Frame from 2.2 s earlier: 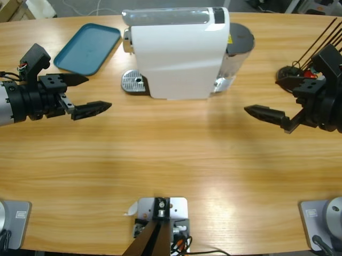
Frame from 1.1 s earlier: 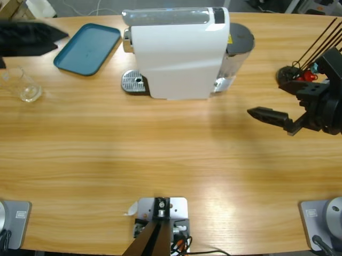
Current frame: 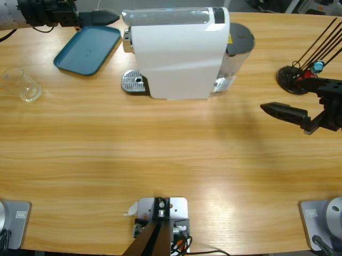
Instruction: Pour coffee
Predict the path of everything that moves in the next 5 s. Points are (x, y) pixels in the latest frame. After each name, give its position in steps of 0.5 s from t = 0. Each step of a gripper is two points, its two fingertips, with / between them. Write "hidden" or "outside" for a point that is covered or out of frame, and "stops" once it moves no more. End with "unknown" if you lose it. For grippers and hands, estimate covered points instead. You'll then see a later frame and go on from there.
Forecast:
silver coffee machine lever: (166, 17) (166, 16) (166, 16) (178, 12) (199, 5) (204, 3) stops
robot's left gripper: (107, 15)/outside (111, 11)/outside (115, 12)/(115, 12) (114, 8)/(114, 8) outside outside (5, 28)/(33, 36) outside/(20, 42) outside/(15, 47) outside/(11, 47) outside/(10, 49)
robot's right gripper: (276, 108)/(307, 85) (277, 107)/(306, 86) (280, 105)/(304, 88) (280, 105)/(304, 88) (280, 105)/(304, 88) (280, 105)/(304, 87) (314, 76)/outside (341, 65)/outside (318, 67)/outside (314, 69)/outside (312, 69)/(338, 74)

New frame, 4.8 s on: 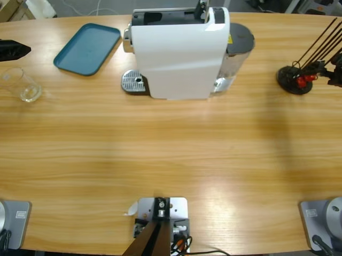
robot's right gripper: (312, 71)/(340, 76) (312, 70)/(337, 74) (319, 72)/(329, 74) (312, 70)/(333, 73) (322, 72)/(322, 72) (323, 72)/(323, 72) (325, 59)/outside (315, 63)/outside (310, 65)/(339, 69) (322, 69)/(323, 69) (322, 69)/(322, 69)

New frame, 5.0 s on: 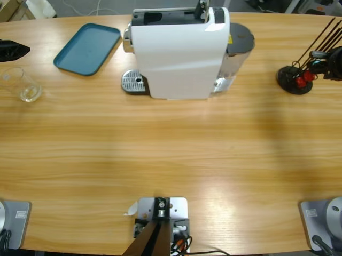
blue coffee capsule: (316, 65) (327, 51) hidden hidden (293, 12) (232, 13) (172, 8) (148, 6) (142, 8) (146, 9) hidden
robot's left gripper: outside/(8, 48) outside/(9, 48) outside/(10, 46) outside/(11, 47) (2, 44)/(21, 52) (6, 45)/(25, 54) stops
robot's right gripper: (322, 69)/(322, 69) (338, 54)/(338, 54) outside outside outside outside (154, 5)/(154, 5) outside (153, 2)/(153, 2) (158, 2)/(158, 2) (159, 31)/outside

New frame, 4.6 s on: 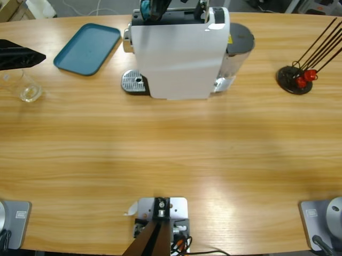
robot's left gripper: (6, 45)/(25, 55) (6, 45)/(25, 55) (4, 45)/(27, 56) (6, 46)/(28, 57) (7, 46)/(29, 58) (7, 46)/(29, 58) (7, 46)/(29, 58) (8, 47)/(30, 59) (9, 47)/(31, 59) (10, 47)/(31, 59) (12, 49)/(34, 61)
robot's right gripper: (158, 3)/(158, 3) (159, 32)/outside (151, 26)/outside outside outside outside outside outside outside outside outside

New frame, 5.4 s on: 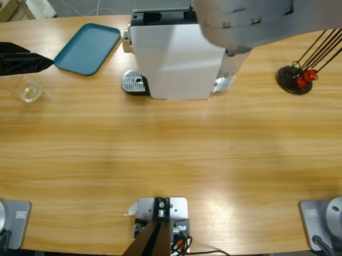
silver coffee machine lever: (194, 3) hidden hidden hidden hidden hidden (166, 17) stops
robot's left gripper: (12, 49)/(34, 61) (13, 49)/(35, 61) (13, 49)/(35, 61) (13, 52)/(35, 64) (15, 53)/(37, 65) (16, 54)/(38, 66) (16, 54)/(38, 66) (20, 56)/(42, 69) outside/(4, 50) outside outside/(10, 69)
robot's right gripper: outside outside outside (145, 1)/(145, 1) (141, 9)/(141, 9) (137, 23)/(137, 23) (137, 22)/(137, 22) (140, 27)/outside (281, 67)/(319, 37) (286, 100)/(320, 74) (290, 98)/(324, 72)

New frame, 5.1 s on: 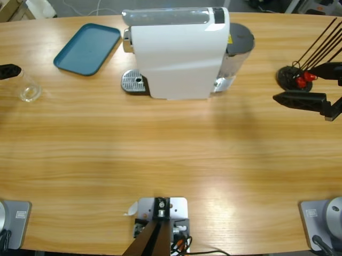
clear glass cup: (21, 85) (21, 85) (22, 85) (23, 84) (35, 79) (65, 67) (92, 63) (113, 64) (123, 68) (126, 66) (128, 69)
robot's left gripper: outside/(11, 69) outside/(19, 72) outside/(26, 74) (9, 82)/(24, 78) (20, 80)/(28, 78) (56, 53)/(63, 56) (91, 57)/(97, 62) (112, 56)/(118, 62) (122, 60)/(128, 66) (120, 51)/(137, 72) (119, 50)/(137, 72)

